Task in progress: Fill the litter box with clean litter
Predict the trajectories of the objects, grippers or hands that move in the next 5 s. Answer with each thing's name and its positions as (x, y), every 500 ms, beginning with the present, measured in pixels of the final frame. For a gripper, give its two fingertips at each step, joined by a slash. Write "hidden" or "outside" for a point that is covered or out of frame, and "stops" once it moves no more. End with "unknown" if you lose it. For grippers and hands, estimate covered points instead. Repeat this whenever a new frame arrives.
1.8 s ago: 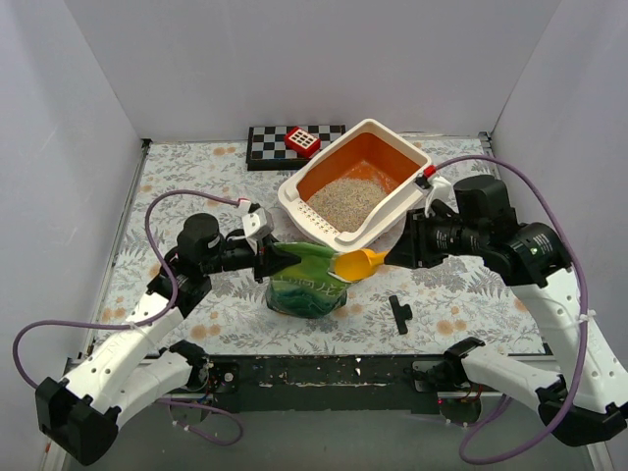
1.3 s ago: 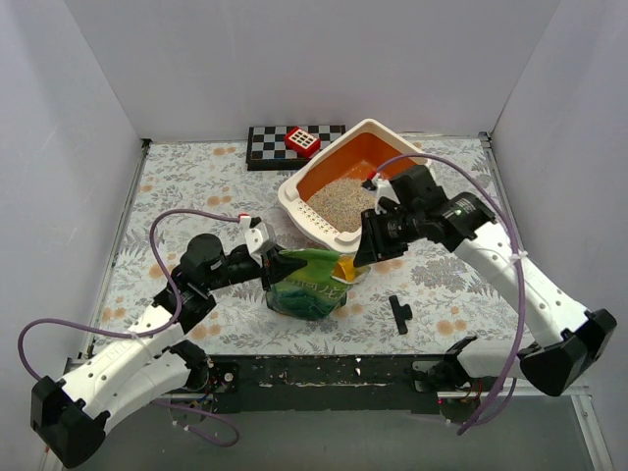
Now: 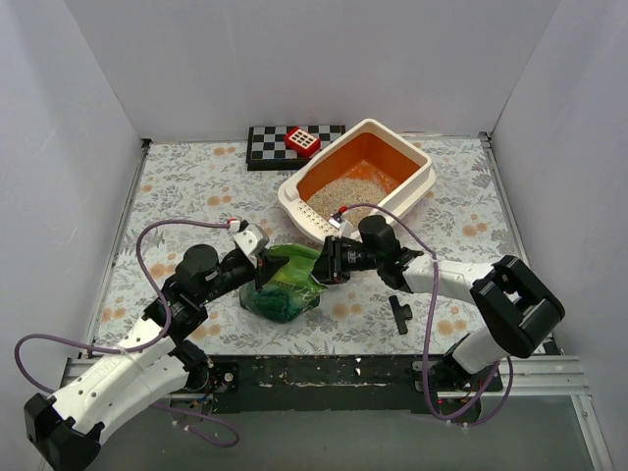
yellow scoop: hidden (301, 277) (328, 274) (343, 276) (345, 276) (346, 277) (346, 272) (344, 265) (344, 254) (350, 223) (357, 190)
robot's left gripper: (288, 256)/(289, 258) (286, 259)/(288, 261) (286, 261)/(287, 262) (286, 263)/(287, 264) (286, 262)/(287, 264) (284, 261)/(286, 263) (280, 256)/(281, 257) (270, 250)/(272, 251) (263, 245)/(265, 246) stops
robot's right gripper: (301, 279)/(304, 280) (317, 270)/(319, 271) (349, 269)/(350, 270) (370, 273)/(370, 274) (377, 276)/(378, 278) (378, 277)/(379, 279) (380, 274)/(380, 276) (381, 266)/(381, 268) (380, 253)/(381, 256) (378, 226)/(379, 230) (388, 192)/(389, 196)

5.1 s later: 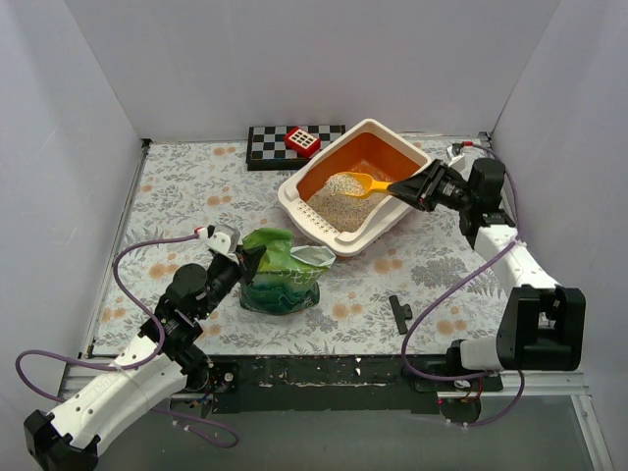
yellow scoop: (358, 185) (380, 172) (373, 179) (366, 201) (353, 253) (340, 260) (322, 269) hidden hidden hidden (300, 281)
green litter bag: (282, 273) (282, 273) (282, 274) (283, 278) (282, 279) (282, 279) (283, 281) (281, 283) (275, 287) stops
robot's left gripper: (262, 244)/(264, 245) (262, 244)/(264, 245) (265, 246)/(267, 247) (273, 252)/(275, 253) (274, 252)/(276, 253) (275, 253)/(277, 254) (277, 254)/(278, 256) (277, 256)/(278, 257) stops
robot's right gripper: (389, 186)/(391, 190) (395, 167)/(401, 169) (380, 175)/(388, 172) (388, 205)/(394, 201) (379, 250)/(384, 246) (365, 252)/(369, 249) (336, 261)/(340, 258) (303, 282)/(308, 281) (293, 286)/(296, 287) (298, 283)/(300, 284) (317, 280)/(318, 282)

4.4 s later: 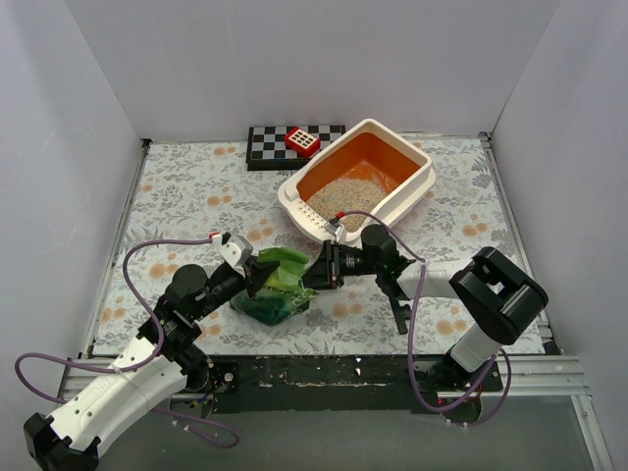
yellow scoop: hidden (297, 281) (317, 280) (332, 281) (339, 283) (345, 283) (344, 275) (348, 232) (362, 174) (388, 178) hidden
robot's left gripper: (277, 260)/(279, 261) (277, 259)/(279, 261) (283, 262)/(284, 264) (290, 266)/(291, 268) (291, 266)/(292, 268) (288, 265)/(289, 266) (282, 261)/(283, 262) stops
robot's right gripper: (296, 284)/(298, 285) (314, 280)/(315, 282) (339, 281)/(339, 283) (356, 282)/(356, 284) (368, 286)/(368, 288) (376, 287)/(376, 289) (378, 279)/(378, 281) (382, 239)/(382, 242) (393, 178)/(396, 181) (398, 183)/(405, 183) (386, 192)/(394, 188)

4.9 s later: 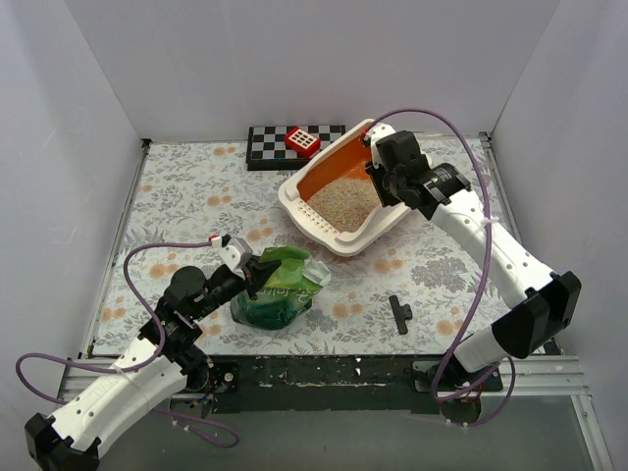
yellow scoop: hidden (377, 197) (345, 257) (330, 269) (323, 273) hidden hidden hidden (309, 287) (322, 286) (332, 287)
green litter bag: (278, 288) (278, 288) (277, 289) (275, 291) (272, 293) (266, 293) stops
robot's right gripper: (384, 193)/(392, 189) (393, 208)/(401, 203) (370, 256)/(375, 252) (355, 265)/(360, 262) (335, 265)/(340, 264) (290, 282)/(294, 282) (285, 293)/(288, 293) (293, 295)/(295, 296) (320, 292)/(321, 293) (345, 288)/(345, 289) (360, 294)/(360, 296)

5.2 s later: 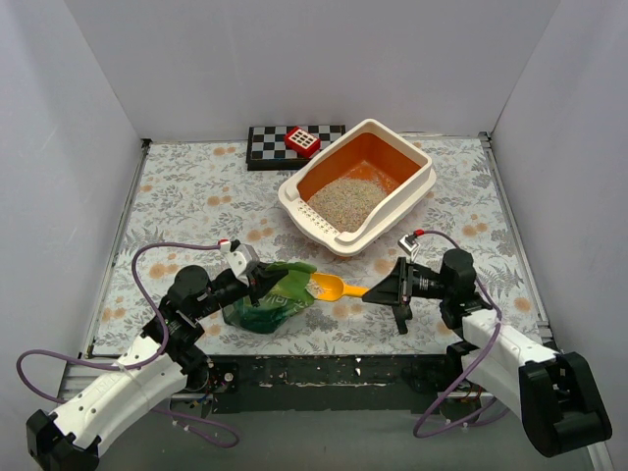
yellow scoop: (335, 288) (338, 283) (340, 272) (349, 232) (361, 179) (378, 179) (359, 186) (346, 235) (329, 272) (320, 276) hidden
robot's left gripper: (287, 268)/(288, 270) (286, 268)/(288, 270) (279, 263)/(281, 264) (274, 259)/(276, 260) (273, 259)/(275, 260) (274, 259)/(275, 260) (274, 259)/(276, 260) (277, 261)/(278, 263) (284, 269)/(285, 271) stops
robot's right gripper: (362, 296)/(363, 297) (366, 295)/(366, 296) (372, 282)/(372, 285) (380, 243)/(381, 246) (391, 183)/(393, 187) (393, 184)/(400, 184) (377, 190)/(385, 185) (370, 251)/(376, 246) (354, 271)/(358, 267) (327, 275)/(332, 273) (288, 293)/(292, 293)

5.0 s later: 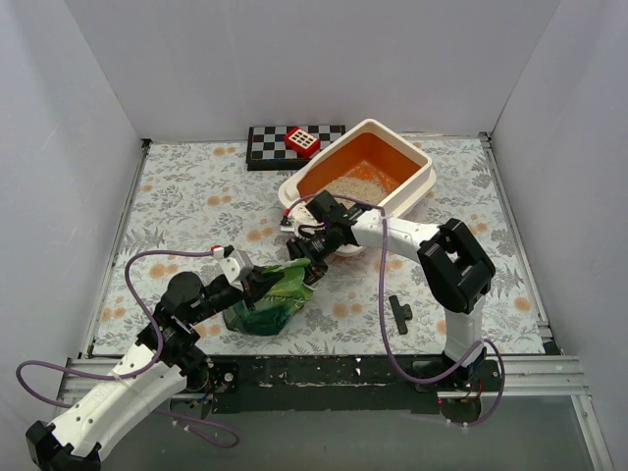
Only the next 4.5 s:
yellow scoop: hidden hidden hidden hidden (319, 288) (329, 287) (332, 283) (334, 276) (336, 213) (360, 158)
robot's left gripper: (284, 272)/(285, 274) (284, 273)/(286, 275) (287, 273)/(288, 275) (288, 274)/(289, 276) (289, 274)/(290, 276) (289, 274)/(290, 276) (282, 269)/(283, 271) (273, 262)/(275, 264) stops
robot's right gripper: (288, 294)/(291, 294) (286, 299)/(288, 300) (296, 294)/(297, 296) (325, 289)/(324, 291) (342, 291)/(341, 294) (354, 293)/(353, 297) (361, 292)/(360, 294) (366, 286)/(365, 288) (370, 232)/(369, 234) (384, 170)/(386, 173)

